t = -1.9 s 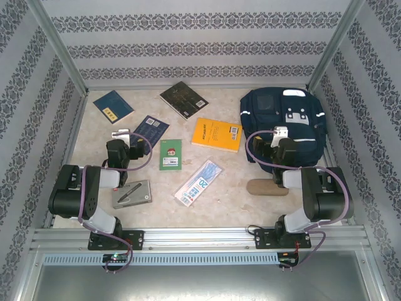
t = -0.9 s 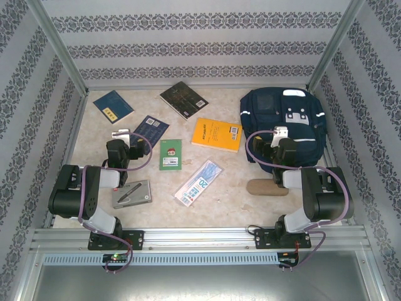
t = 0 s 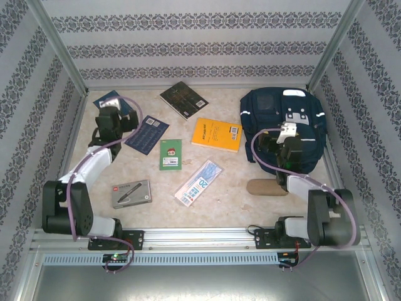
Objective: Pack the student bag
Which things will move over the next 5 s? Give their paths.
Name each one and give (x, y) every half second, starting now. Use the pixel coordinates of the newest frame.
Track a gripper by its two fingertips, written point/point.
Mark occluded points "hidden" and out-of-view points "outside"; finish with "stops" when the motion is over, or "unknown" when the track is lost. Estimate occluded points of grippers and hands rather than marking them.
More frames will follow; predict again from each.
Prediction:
navy backpack: (283, 129) (283, 129) (283, 129) (269, 124) (235, 136) (227, 139) (227, 139) (232, 132) (236, 128) stops
yellow book: (217, 134) (217, 134) (217, 134) (198, 129) (167, 126) (159, 125) stops
black book: (184, 100) (184, 100) (184, 100) (178, 99) (172, 97) stops
navy book with barcode: (147, 135) (147, 135) (147, 135) (145, 135) (123, 137) (117, 137) stops
green notebook: (170, 155) (170, 155) (170, 155) (167, 156) (161, 158) stops
clear plastic stationery pack: (199, 183) (199, 183) (199, 183) (199, 183) (198, 196) stops
robot's left gripper: (108, 118)/(131, 114) (108, 123)/(129, 113) (131, 137)/(151, 128) (135, 137)/(155, 129) (136, 139)/(156, 131) (156, 146)/(175, 141) (175, 162)/(191, 159) (186, 157)/(187, 157) (190, 134)/(192, 134) (187, 134)/(188, 134) (187, 134)/(188, 134)
robot's right gripper: (266, 130)/(288, 132) (283, 112)/(302, 122) (276, 129)/(294, 143) (239, 132)/(256, 142) (181, 138)/(199, 143) (212, 126)/(232, 131) (234, 152)/(254, 155) (234, 156)/(254, 158) (237, 156)/(251, 157) (240, 161)/(249, 162) (237, 163)/(245, 163)

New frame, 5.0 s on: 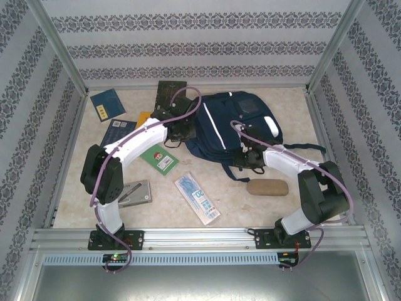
navy backpack: (234, 129) (226, 130) (226, 130) (226, 130) (224, 129) (226, 125) (225, 123) stops
robot's left gripper: (187, 134)/(188, 134) (175, 134)/(188, 132) (203, 148)/(213, 149) (223, 148)/(231, 156) (226, 150)/(226, 151) (229, 138)/(229, 139) (227, 130)/(228, 130) (226, 126)/(227, 127) (225, 124)/(226, 124) (223, 121)/(223, 121) (223, 122)/(223, 122)
robot's right gripper: (238, 163)/(244, 163) (240, 146)/(240, 146) (247, 148)/(250, 148) (258, 158)/(263, 160) (254, 159)/(259, 162) (247, 159)/(253, 162) (240, 161)/(245, 163) (236, 154)/(242, 154) (234, 150)/(234, 150) (229, 150)/(231, 150) (247, 142)/(255, 152)

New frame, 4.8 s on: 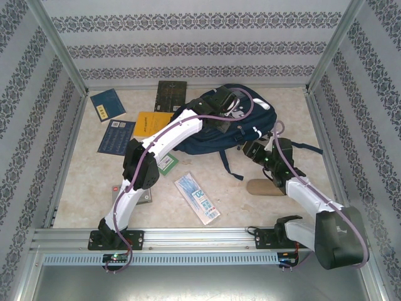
navy backpack: (224, 120) (224, 121) (221, 120) (217, 118) (212, 115) (211, 114) (211, 115) (213, 116) (215, 117) (217, 119) (223, 122)
robot's left gripper: (223, 121)/(223, 121) (223, 125)/(223, 125) (222, 124)/(222, 124) (208, 111)/(211, 113) (190, 123)/(202, 126) (207, 150)/(218, 154) (214, 137)/(224, 139) (216, 138)/(217, 138) (201, 144)/(201, 144) (182, 145)/(183, 145) (189, 153)/(189, 153)
robot's right gripper: (245, 145)/(253, 149) (247, 133)/(253, 146) (246, 132)/(248, 138) (238, 126)/(238, 126) (235, 123)/(235, 123) (235, 123)/(235, 123) (236, 124)/(236, 124) (240, 128)/(240, 128) (243, 129)/(243, 129) (247, 131)/(247, 131) (253, 134)/(253, 134)

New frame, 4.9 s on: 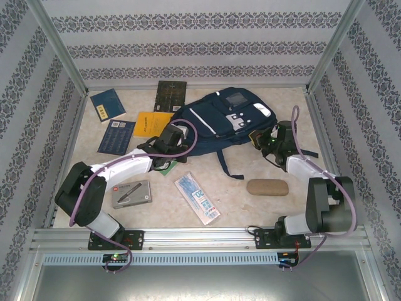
navy backpack: (222, 122) (225, 123) (228, 123) (230, 124) (234, 124) (240, 121) (233, 121) (221, 127) (221, 127) (222, 127) (227, 125)
robot's left gripper: (185, 151)/(185, 151) (212, 162)/(213, 162) (218, 165)/(218, 165) (217, 165)/(217, 166) (207, 160)/(208, 160) (198, 139)/(199, 139) (199, 150)/(199, 150) (221, 165)/(221, 165) (231, 168)/(231, 168) (227, 168)/(227, 168) (197, 150)/(197, 150)
robot's right gripper: (251, 135)/(251, 135) (262, 121)/(267, 130) (246, 145)/(253, 154) (226, 153)/(229, 158) (239, 154)/(239, 154) (250, 144)/(250, 144) (250, 137)/(251, 138) (260, 130)/(268, 137) (238, 156)/(246, 164) (238, 160)/(239, 160) (248, 154)/(249, 155)

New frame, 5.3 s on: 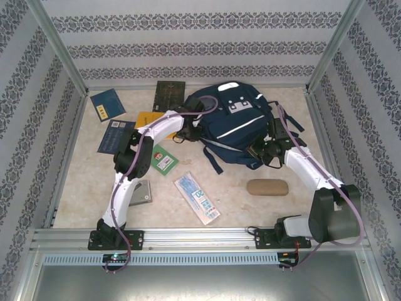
yellow book: (158, 125) (158, 125) (158, 125) (158, 125) (158, 125) (158, 125) (158, 125) (157, 132) stops
green notebook: (159, 159) (159, 159) (159, 159) (159, 159) (159, 159) (159, 159) (159, 159) (155, 165) (152, 169) stops
robot's left gripper: (191, 138)/(191, 139) (187, 130)/(195, 132) (180, 124)/(194, 124) (170, 132)/(189, 132) (159, 140)/(179, 139) (152, 134)/(169, 131) (174, 127)/(175, 127) (168, 142)/(169, 141) (153, 146)/(160, 142) (142, 151)/(148, 146) (145, 148)/(149, 144)
robot's right gripper: (250, 151)/(250, 151) (245, 151)/(245, 151) (223, 139)/(233, 146) (224, 135)/(243, 142) (224, 135)/(244, 140) (209, 148)/(229, 150) (205, 135)/(227, 135) (194, 131)/(216, 131) (176, 128)/(194, 126) (166, 126)/(177, 124) (167, 130)/(177, 128)

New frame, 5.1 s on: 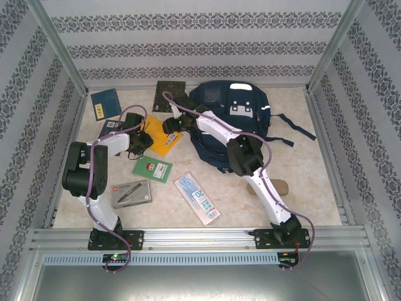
yellow book: (158, 135) (158, 136) (157, 137) (155, 135) (155, 136) (157, 136) (160, 136) (162, 135) (166, 124) (171, 113) (176, 102)
robot's left gripper: (145, 148)/(149, 144) (143, 149)/(151, 143) (143, 148)/(148, 144) (142, 145)/(146, 142) (142, 145)/(145, 142) (144, 141)/(148, 139) (146, 142)/(150, 140) (147, 143)/(151, 140) (148, 142)/(151, 139) (148, 140)/(157, 129) (157, 123)/(160, 109)
robot's right gripper: (167, 129)/(177, 127) (168, 133)/(177, 132) (169, 139)/(176, 138) (164, 129)/(170, 131) (164, 129)/(170, 131) (167, 140)/(176, 138) (169, 140)/(180, 138) (167, 139)/(178, 139) (161, 136)/(164, 137) (167, 129)/(169, 130) (177, 100)/(178, 102)

